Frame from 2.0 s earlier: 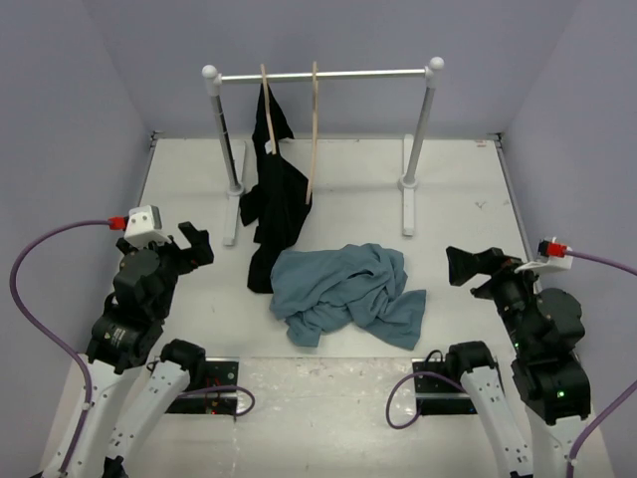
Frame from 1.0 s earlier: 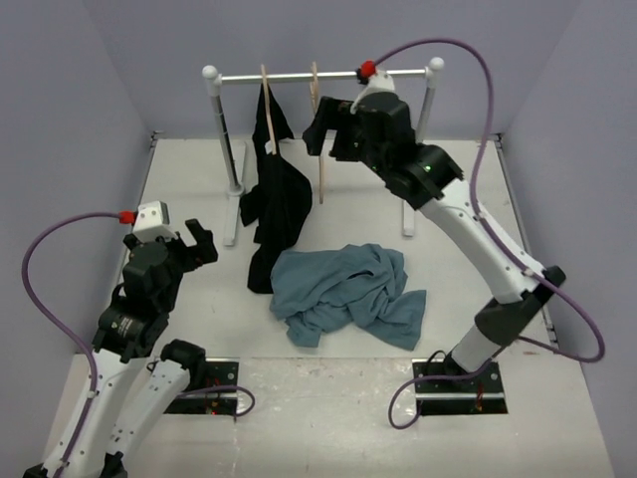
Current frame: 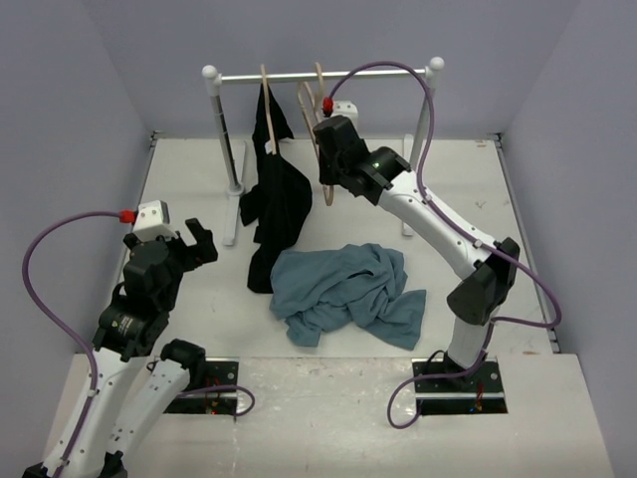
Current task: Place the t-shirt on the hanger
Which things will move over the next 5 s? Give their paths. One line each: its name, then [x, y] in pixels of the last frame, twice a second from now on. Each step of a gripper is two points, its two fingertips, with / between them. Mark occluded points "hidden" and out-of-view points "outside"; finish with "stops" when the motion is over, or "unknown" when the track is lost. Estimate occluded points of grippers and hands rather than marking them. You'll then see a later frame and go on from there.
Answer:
beige hanger: [318, 133] [338, 132] [407, 204] [444, 219] [435, 233] [420, 239] [402, 249] [391, 271] [382, 268] [356, 272] [328, 290]
robot's left gripper: [170, 241]/[209, 232] [200, 231]/[237, 229] [250, 265]/[285, 273] [309, 299]/[326, 308] [314, 281]/[324, 286] [316, 277]/[316, 277] [305, 235]/[305, 235] [308, 229]/[308, 229] [309, 224]/[309, 224] [304, 226]/[304, 226] [272, 225]/[272, 225]
robot's right gripper: [329, 169]/[330, 169] [354, 155]/[356, 155] [425, 242]/[427, 243] [464, 255]/[465, 256] [450, 264]/[452, 265] [443, 270]/[444, 270] [450, 282]/[451, 281] [439, 293]/[440, 292] [426, 283]/[428, 282] [410, 290]/[411, 288] [391, 291]/[391, 290]

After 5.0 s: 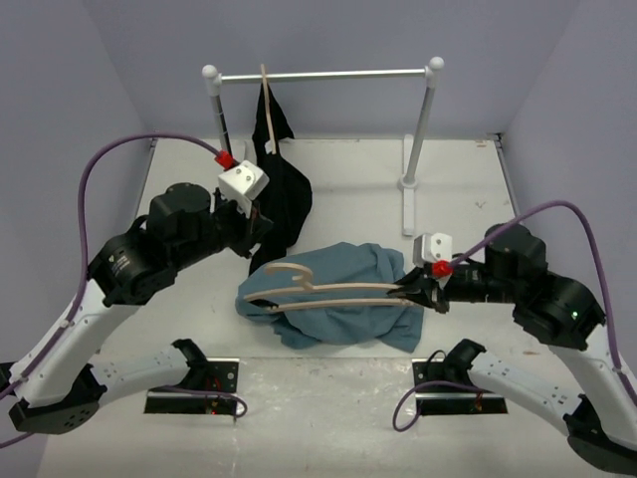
beige hanger: [326, 292] [329, 289] [327, 279] [324, 278] [323, 276] [315, 266] [311, 261] [319, 273] [305, 277] [308, 263] [313, 251]
blue t-shirt: [335, 296] [335, 296] [338, 294] [339, 293] [339, 293] [316, 293] [295, 289] [298, 287] [288, 297] [286, 284] [285, 285]
robot's left gripper: [271, 223]/[271, 223] [209, 258]/[227, 253] [244, 294]/[260, 289] [243, 296]/[261, 291] [248, 286]/[248, 286] [269, 249]/[269, 249] [270, 226]/[270, 226] [267, 225]/[267, 225] [299, 249]/[299, 249] [300, 208]/[312, 228] [235, 179]/[270, 218]
robot's right gripper: [388, 289]/[388, 288] [379, 294]/[379, 293] [376, 281]/[377, 280] [374, 283]/[374, 282] [373, 282]/[373, 281] [374, 275]/[374, 274] [370, 252]/[371, 251] [382, 288]/[382, 287] [364, 279]/[364, 278] [363, 278]/[363, 276] [379, 257]/[379, 256]

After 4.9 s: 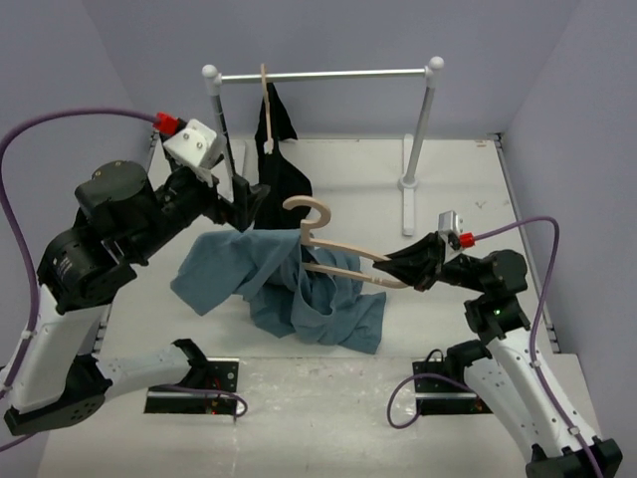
beige hanger: [313, 251] [315, 251] [317, 251] [318, 236] [323, 223] [322, 218] [324, 227] [335, 241] [345, 254] [346, 266] [348, 277]
blue t-shirt: [285, 284] [287, 288] [289, 292] [293, 289] [299, 287] [301, 285] [308, 281] [319, 280] [329, 281] [337, 290] [345, 298]
robot's left gripper: [226, 156]/[269, 186] [273, 204]/[290, 249] [293, 253]/[293, 255] [299, 241]/[299, 243] [310, 228]/[311, 230] [313, 225]/[314, 226] [295, 250]/[295, 252] [299, 264]/[300, 265] [327, 265]/[327, 267] [333, 278]/[333, 279] [336, 291]/[336, 293]
robot's right gripper: [374, 262]/[374, 261] [389, 258]/[388, 257] [390, 263]/[391, 230] [397, 230]/[415, 220] [350, 255]/[365, 252] [331, 274]/[331, 274] [412, 215]/[412, 215] [422, 203]/[423, 204] [355, 225]/[356, 225] [376, 228]/[402, 218] [350, 250]/[356, 229]

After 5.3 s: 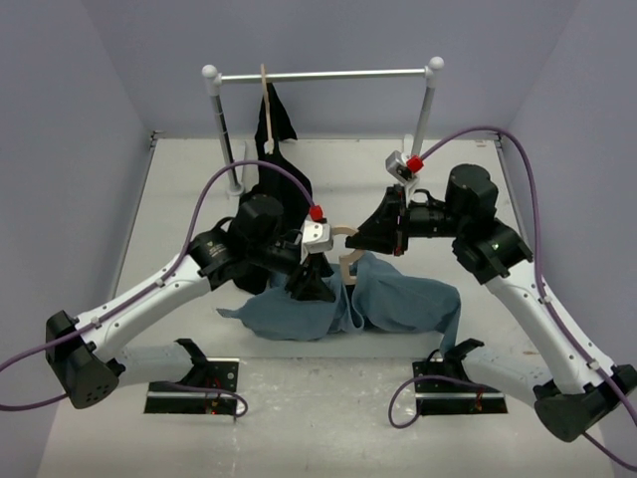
beige hanger: [349, 283] [364, 277] [379, 271] [374, 270] [370, 269] [370, 269] [365, 264] [373, 259] stops
blue t-shirt: [349, 303] [361, 299] [374, 296] [366, 295] [359, 294] [359, 293] [353, 287] [358, 281] [356, 282] [349, 283] [350, 285]
robot's left gripper: [336, 280]/[335, 299] [270, 232]/[298, 262] [277, 241]/[280, 242] [256, 234]/[261, 235] [246, 233]/[265, 235] [259, 233]/[266, 234] [227, 231]/[239, 230] [237, 257]/[272, 258] [269, 247]/[287, 256] [250, 247]/[250, 247] [226, 243]/[237, 242]
robot's right gripper: [347, 241]/[347, 241] [397, 234]/[397, 232] [402, 225]/[402, 224] [399, 225]/[400, 224] [403, 232]/[404, 231] [404, 231]/[405, 230] [407, 229]/[408, 228] [415, 226]/[415, 225] [408, 228]/[409, 227] stops

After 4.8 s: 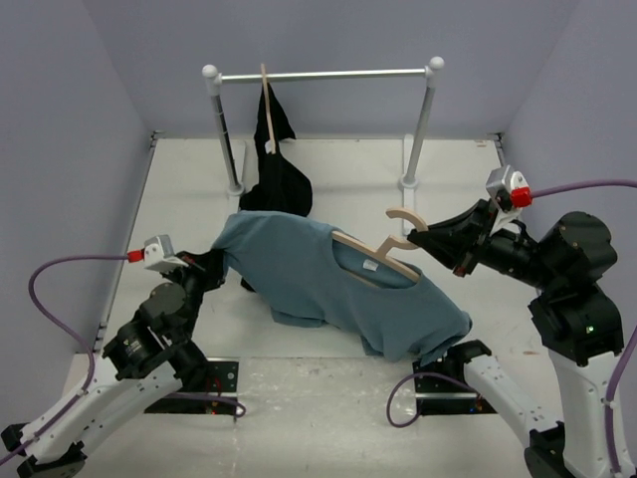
beige hanger: [371, 264] [370, 263] [365, 276] [365, 278] [363, 278] [359, 273] [354, 268] [349, 263] [357, 264] [443, 241] [416, 151]
blue t-shirt: [345, 284] [356, 288] [353, 303] [351, 305] [349, 305] [348, 301] [346, 297] [339, 294] [356, 297] [388, 269] [402, 245]
robot's left gripper: [219, 247]/[219, 247] [223, 210]/[243, 215] [369, 231]/[371, 258] [382, 232]/[379, 261] [369, 216]/[373, 245] [384, 241]/[384, 254] [380, 255]/[380, 255] [374, 247]/[374, 248] [351, 174]/[369, 212] [91, 181]/[119, 177] [196, 214]/[238, 220]
robot's right gripper: [411, 231]/[411, 230] [408, 229]/[408, 228] [394, 240]/[394, 238] [392, 246]/[392, 245] [399, 242]/[400, 240] [388, 229]/[388, 227] [395, 267]/[402, 236] [390, 277]/[390, 274] [401, 280]/[402, 277] [481, 280]/[483, 276] [448, 188]/[451, 187]

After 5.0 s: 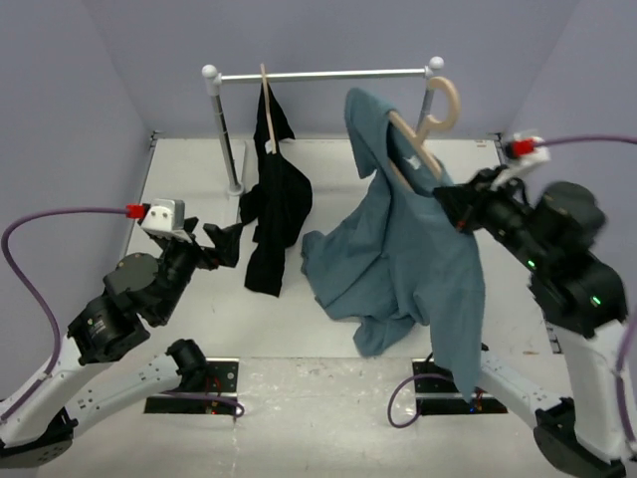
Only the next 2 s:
beige hanger: [416, 151] [383, 154] [374, 108] [368, 112] [363, 117]
blue t-shirt: [402, 245] [377, 247] [362, 217] [358, 215] [355, 212]
robot's left gripper: [198, 217]/[240, 223] [203, 241]/[242, 249] [203, 240]/[243, 247] [202, 240]/[242, 246] [169, 242]/[209, 233]
robot's right gripper: [436, 188]/[439, 187] [385, 194]/[387, 194] [376, 132]/[379, 133] [366, 146]/[368, 146] [362, 155]/[398, 161]

